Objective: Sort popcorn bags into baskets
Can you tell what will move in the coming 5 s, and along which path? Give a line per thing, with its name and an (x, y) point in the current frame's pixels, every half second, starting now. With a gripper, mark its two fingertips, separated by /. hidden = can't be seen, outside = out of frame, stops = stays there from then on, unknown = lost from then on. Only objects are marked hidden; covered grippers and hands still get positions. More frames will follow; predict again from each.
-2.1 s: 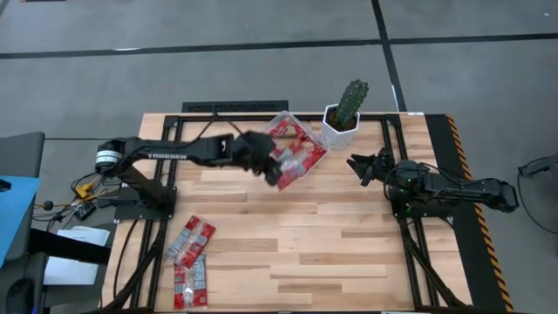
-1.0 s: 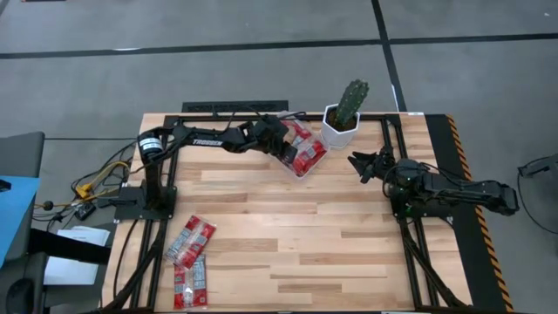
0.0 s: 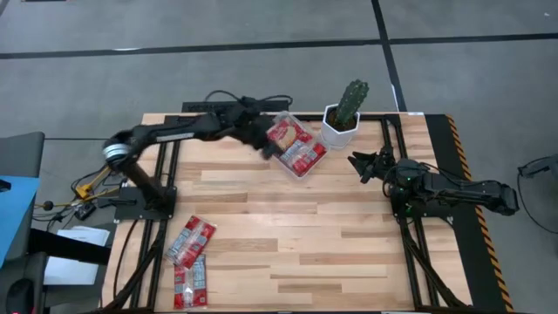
red popcorn bag: (191, 242) (191, 242) (191, 242) (191, 242) (194, 244) (204, 238) (237, 196) (270, 154) (281, 141) (287, 135) (285, 136)
robot's left gripper: (280, 146)/(285, 152) (214, 190)/(221, 197) (196, 221)/(205, 228) (200, 240)/(208, 248) (196, 244)/(198, 247) (217, 233)/(217, 233) (262, 186)/(262, 186) (277, 143)/(277, 143) (286, 125)/(286, 125) (291, 127)/(291, 127) (289, 130)/(289, 130)

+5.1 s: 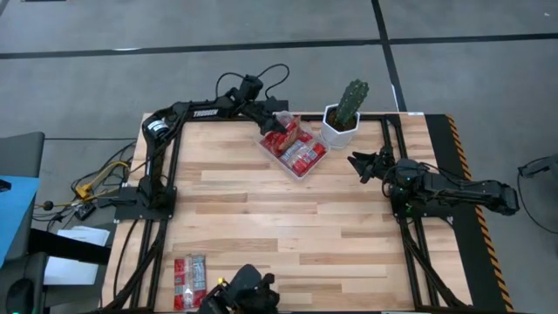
red popcorn bag: (190, 282) (190, 282) (190, 282) (190, 282) (190, 282) (190, 282) (190, 282) (216, 262) (243, 229) (242, 223) (244, 223)
robot's left gripper: (288, 129)/(288, 130) (279, 119)/(280, 121) (264, 146)/(264, 147) (222, 215)/(224, 222) (187, 246)/(195, 249) (186, 271)/(195, 274) (176, 284)/(185, 286) (195, 275)/(203, 278) (229, 226)/(237, 229) (228, 213)/(239, 213) (231, 222)/(246, 223)

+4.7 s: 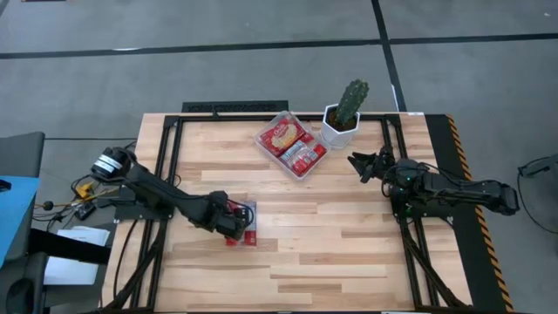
red popcorn bag: (242, 223) (246, 223) (252, 215) (265, 176) (281, 147) (294, 150) (303, 153) stops
robot's left gripper: (226, 217)/(240, 216) (232, 224)/(242, 224) (244, 219)/(244, 219) (264, 176)/(264, 176) (278, 139)/(278, 139) (295, 145)/(296, 145) (299, 148)/(301, 152) (298, 143)/(304, 150) (281, 110)/(283, 120) (225, 94)/(228, 108) (218, 137)/(220, 146)
robot's right gripper: (348, 158)/(353, 154) (348, 158)/(353, 154) (348, 158)/(353, 154) (348, 157)/(353, 154) (348, 157)/(353, 154) (348, 157)/(353, 154) (348, 157)/(353, 154) (348, 157)/(353, 154) (347, 159)/(351, 156) (366, 158)/(360, 148) (363, 155)/(358, 146)

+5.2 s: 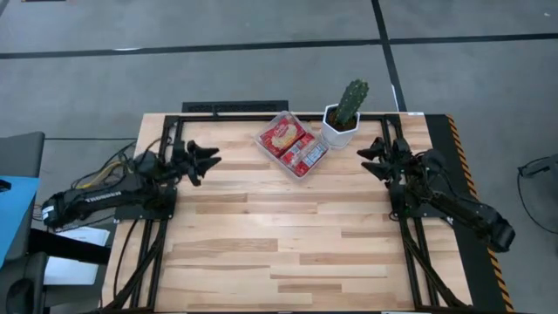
robot's left gripper: (219, 148)/(220, 157) (216, 160)/(216, 171) (210, 165)/(208, 176) (210, 166)/(209, 177) (216, 174)/(216, 185) stops
robot's right gripper: (363, 162)/(358, 151) (365, 165)/(358, 154) (356, 155)/(353, 147) (352, 162)/(352, 151) (352, 167)/(353, 157) (350, 170)/(352, 159) stops

